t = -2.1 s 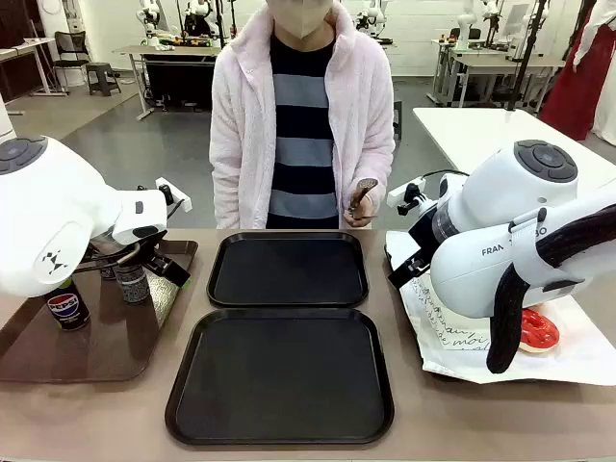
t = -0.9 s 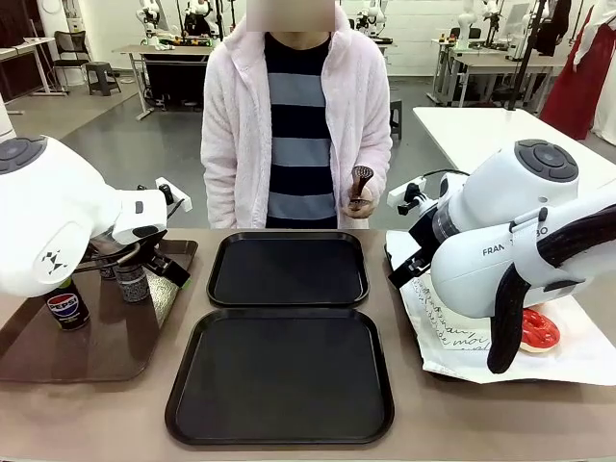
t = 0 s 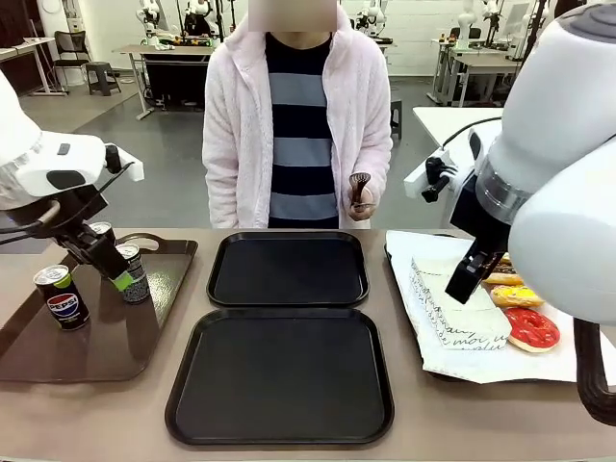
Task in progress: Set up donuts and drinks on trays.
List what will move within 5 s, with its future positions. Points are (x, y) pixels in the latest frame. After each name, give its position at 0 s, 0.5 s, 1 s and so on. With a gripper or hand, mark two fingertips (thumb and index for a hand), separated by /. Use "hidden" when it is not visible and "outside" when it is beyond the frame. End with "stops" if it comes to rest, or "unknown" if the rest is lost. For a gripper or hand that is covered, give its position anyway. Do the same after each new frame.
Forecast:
dark-glazed donut with white sprinkles: (497, 258) (497, 258) (497, 258) (497, 258) (497, 258) (497, 258) (497, 258) (496, 248) (490, 201) (435, 186) (359, 177)
white paper box with script: (443, 273) (443, 273) (443, 273) (443, 273) (443, 273) (443, 273) (443, 273) (443, 273) (443, 273) (385, 257) (288, 231)
metal tongs: (360, 193) (356, 199) (355, 201) (358, 201) (366, 197) (424, 191) (513, 196) (527, 212) (489, 192) (437, 188) (381, 188)
hand on the left: outside outside outside outside outside outside outside (286, 219)/(285, 230) (393, 241)/(400, 255) (361, 236)/(366, 252) (269, 210)/(272, 227)
hand on the right: (351, 196)/(354, 210) (350, 201)/(352, 215) (351, 203)/(354, 216) (355, 202)/(357, 215) (367, 198)/(369, 213) (428, 185)/(437, 201) (514, 184)/(531, 199) (525, 206)/(537, 222) (479, 189)/(490, 201) (433, 185)/(442, 199) (392, 184)/(397, 201)
robot's left gripper: (123, 284)/(90, 260) (136, 270)/(110, 263) (35, 175)/(54, 215) outside outside outside outside outside outside (38, 236)/outside (53, 251)/(4, 244)
robot's right gripper: (490, 256)/(456, 297) (483, 251)/(448, 273) (566, 241)/(561, 217) outside outside outside stops

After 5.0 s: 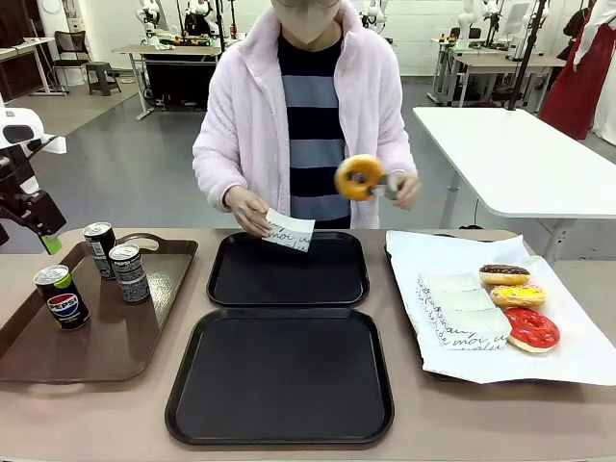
black Pepsi can: (63, 297) (63, 297) (63, 297) (63, 297) (63, 297) (64, 298) (64, 299) (42, 271) (13, 226) (10, 214) (90, 224)
dark-glazed donut with white sprinkles: (359, 177) (290, 213) (303, 273) (327, 352) (336, 382) stops
chocolate-glazed donut: (504, 276) (504, 276) (504, 276) (504, 276) (504, 276) (504, 276) (504, 276) (504, 276) (504, 276) (504, 276) (503, 247)
white paper box with script: (288, 231) (290, 232) (305, 292) (329, 368) (338, 395) stops
metal tongs: (381, 188) (339, 205) (353, 197) (372, 191) (361, 193) (341, 198) (334, 196) (355, 197) (424, 204) (525, 222) (530, 210)
hand on the left: (269, 210)/(272, 227) (270, 209)/(273, 225) (280, 268)/(280, 290) (303, 338)/(298, 363) (278, 283)/(271, 298) (242, 204)/(237, 209) (242, 201)/(238, 205) (249, 201)/(244, 206) (260, 201)/(256, 205) (266, 200)/(262, 204) (276, 204)/(271, 208)
hand on the right: (392, 184)/(397, 201) (347, 197)/(346, 207) (355, 195)/(357, 208) (362, 192)/(365, 204) (352, 195)/(355, 207) (336, 200)/(338, 212) (329, 200)/(332, 213) (354, 199)/(360, 214) (427, 202)/(440, 218) (523, 211)/(541, 228) (527, 201)/(545, 216)
robot's left gripper: (53, 251)/(4, 244) (56, 256)/(7, 249) (74, 276)/(26, 271) (78, 284)/(29, 282) (88, 281)/(39, 282) (76, 292)/(62, 292) (70, 292)/(68, 293) (65, 271)/(34, 272) (14, 200)/outside (16, 202)/outside (96, 188)/(60, 186)

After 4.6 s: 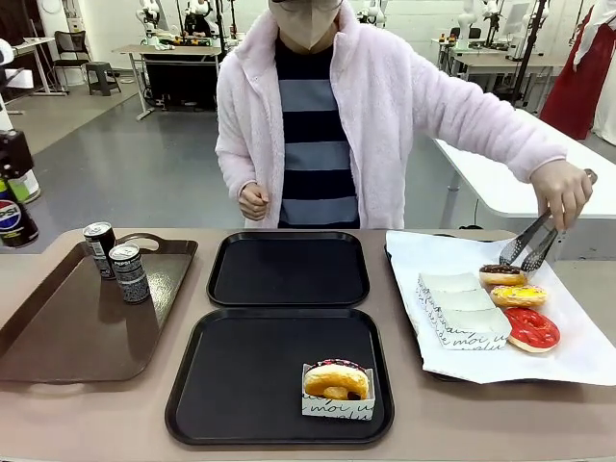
black Pepsi can: (10, 212) (109, 227) (176, 246) (191, 267) (207, 289) (225, 312) (240, 331) (245, 339) (245, 344) stops
chocolate-glazed donut: (504, 276) (503, 240) (494, 215) (473, 205) (452, 196) (404, 189) (326, 194) (285, 210) (296, 233) (326, 275) (332, 294)
white paper box with script: (451, 291) (451, 291) (444, 284) (424, 268) (404, 251) (349, 237) (284, 229) (286, 228) (299, 246) (328, 291) (332, 308)
metal tongs: (545, 225) (527, 207) (505, 196) (476, 196) (448, 196) (408, 195) (359, 196) (336, 197) (350, 193) (378, 194) (367, 195)
hand on the left: (268, 200)/(263, 204) (278, 204)/(274, 209) (295, 210)/(292, 217) (323, 218)/(322, 230) (352, 226)/(352, 243) (326, 224)/(327, 242) (262, 211)/(264, 227) (265, 206)/(265, 223) (278, 222)/(278, 242) (305, 270)/(306, 290) (286, 246)/(285, 261)
hand on the right: (543, 213)/(561, 230) (523, 198)/(541, 212) (499, 191)/(516, 202) (468, 193)/(483, 205) (437, 195)/(449, 208) (405, 193)/(414, 208) (368, 191)/(373, 205) (346, 193)/(349, 206) (354, 192)/(358, 207) (366, 195)/(370, 209) (356, 197)/(359, 210)
robot's left gripper: (21, 199)/outside (122, 192)/(87, 189) (212, 255)/(179, 245) (235, 290)/(204, 281) (235, 284)/(204, 274) (247, 311)/(216, 301) (259, 328)/(229, 320) (264, 335)/(235, 326) (265, 341)/(234, 331) (271, 343)/(227, 327) (258, 318)/(208, 304)

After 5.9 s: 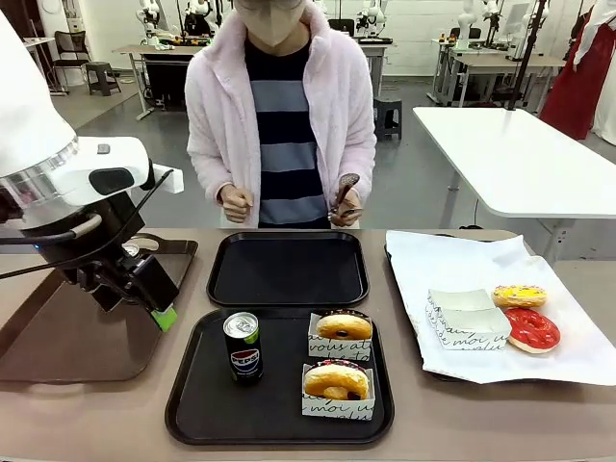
yellow-glazed donut: (518, 296) (518, 296) (518, 296) (518, 296) (518, 296) (516, 289) (486, 254) (442, 215) (430, 208) (419, 200) (389, 193)
white paper box with script: (461, 308) (461, 308) (461, 308) (461, 308) (461, 308) (461, 308) (461, 308) (451, 299) (424, 275) (398, 252) (349, 233)
metal tongs: (346, 196) (338, 196) (347, 197) (422, 209) (544, 239) (557, 247) (508, 229) (442, 210) (429, 207) (416, 203) (394, 201)
hand on the left: (252, 203)/(247, 209) (245, 202)/(240, 206) (249, 201)/(243, 205) (265, 201)/(260, 205) (272, 202)/(266, 205) (272, 202)/(266, 204) (285, 206)/(278, 209) (309, 216)/(302, 222) (331, 224)/(326, 237) (353, 233)/(350, 252) (326, 222)/(324, 242)
hand on the right: (338, 200)/(341, 213) (330, 199)/(333, 212) (342, 199)/(347, 212) (422, 204)/(438, 218) (539, 225)/(568, 236) (551, 235)/(576, 249) (501, 218)/(521, 228) (430, 205)/(446, 215) (418, 203)/(431, 215) (405, 201)/(417, 214) (388, 198)/(396, 212)
robot's left gripper: (166, 323)/(116, 305) (168, 326)/(118, 308) (140, 286)/(87, 280) (128, 255)/(75, 260) (125, 256)/(70, 260) (150, 249)/(101, 256) (155, 250)/(106, 255) (152, 252)/(104, 256) (155, 262)/(108, 266) (156, 266)/(109, 269) (145, 274)/(119, 276)

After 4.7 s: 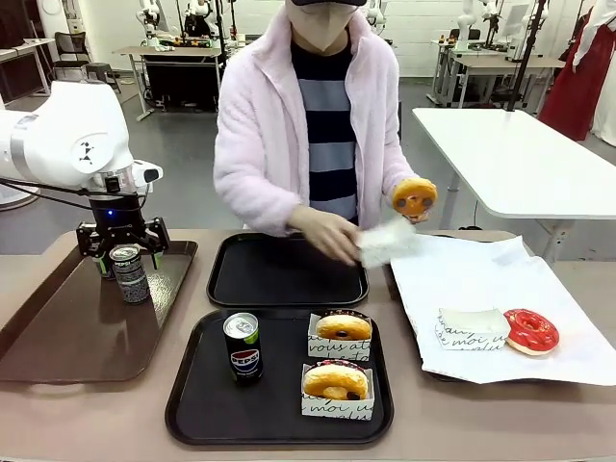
black Pepsi can: (130, 273) (131, 274) (129, 272) (101, 230) (93, 220) (96, 220) (117, 212) (165, 198) (195, 199) (142, 232) (103, 254)
yellow-glazed donut: (414, 197) (372, 190) (329, 179) (293, 194) (283, 204) (285, 214) (304, 242) (326, 270) (329, 274) stops
white paper box with script: (388, 243) (322, 226) (284, 217) (285, 216) (285, 216) (289, 225) (308, 254) (329, 280) stops
metal tongs: (411, 202) (383, 200) (352, 189) (334, 188) (336, 183) (354, 190) (369, 195) (371, 195) (361, 196) (344, 196) (337, 195)
hand on the left: (362, 236)/(360, 258) (302, 213)/(300, 231) (267, 200)/(266, 215) (264, 198)/(266, 215) (263, 198)/(265, 215) (267, 207)/(269, 225) (285, 234)/(289, 253) (306, 262)/(312, 281) (281, 238)/(283, 253) (255, 208)/(256, 218) (250, 200)/(252, 208)
hand on the right: (400, 200)/(411, 214) (380, 196)/(386, 211) (358, 185)/(362, 201) (341, 183)/(343, 194) (346, 185)/(350, 200) (355, 192)/(359, 207) (363, 196)/(367, 210) (365, 195)/(369, 209) (356, 197)/(360, 211) (340, 197)/(344, 211) (334, 197)/(337, 210)
robot's left gripper: (155, 267)/(109, 270) (134, 276)/(131, 277) (138, 273)/(123, 274) (116, 227)/(83, 229) (106, 216)/(71, 221) (110, 216)/(76, 220) (129, 213)/(96, 215) (178, 198)/(147, 194) (221, 200)/(192, 195) (152, 232)/(125, 222) (116, 262)/(90, 248)

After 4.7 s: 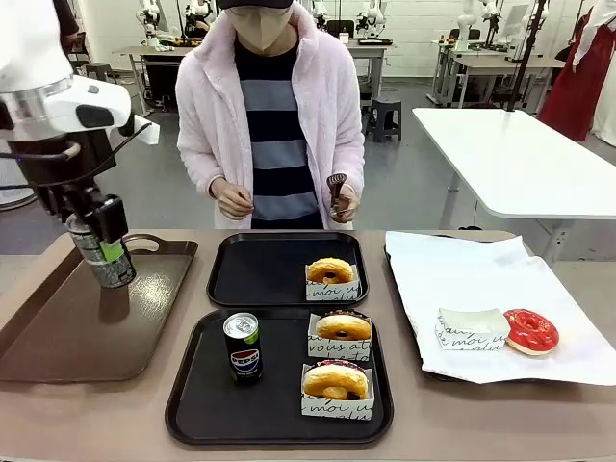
black Pepsi can: (101, 251) (105, 256) (103, 255) (140, 248) (171, 243) (172, 244) (147, 251) (121, 259) (125, 259) (148, 253) (163, 249)
red-glazed donut: (528, 332) (528, 332) (528, 332) (528, 332) (528, 332) (528, 332) (528, 333) (528, 334) (459, 286) (342, 206) (294, 178)
white paper box with script: (473, 329) (473, 329) (473, 329) (473, 329) (465, 317) (427, 258) (360, 234) (293, 211) (274, 200) (288, 197) (294, 196)
metal tongs: (337, 195) (338, 194) (354, 194) (379, 193) (400, 193) (408, 197) (451, 232) (493, 267) (460, 247) (378, 191) (344, 170)
hand on the left: (250, 200)/(252, 208) (250, 200)/(252, 208) (269, 200)/(269, 209) (377, 269)/(371, 279) (454, 311)/(445, 324) (407, 246)/(409, 266) (341, 221)/(343, 240) (274, 196)/(277, 214) (254, 185)/(258, 201) (266, 183)/(271, 198) (269, 181)/(276, 196)
hand on the right: (333, 197)/(337, 211) (334, 196)/(338, 210) (349, 197)/(353, 211) (369, 195)/(374, 208) (385, 193)/(392, 205) (393, 193)/(400, 206) (439, 225)/(436, 230) (486, 256)/(473, 253) (461, 238)/(449, 237) (390, 186)/(385, 195) (358, 167)/(357, 180)
robot's left gripper: (114, 254)/(89, 241) (116, 262)/(90, 248) (114, 260)/(88, 246) (140, 257)/(115, 244) (182, 245)/(159, 237) (182, 246)/(159, 238) (200, 252)/(177, 245) (108, 270)/(95, 249) (125, 276)/(112, 258) (145, 264)/(128, 249) (190, 246)/(169, 238)

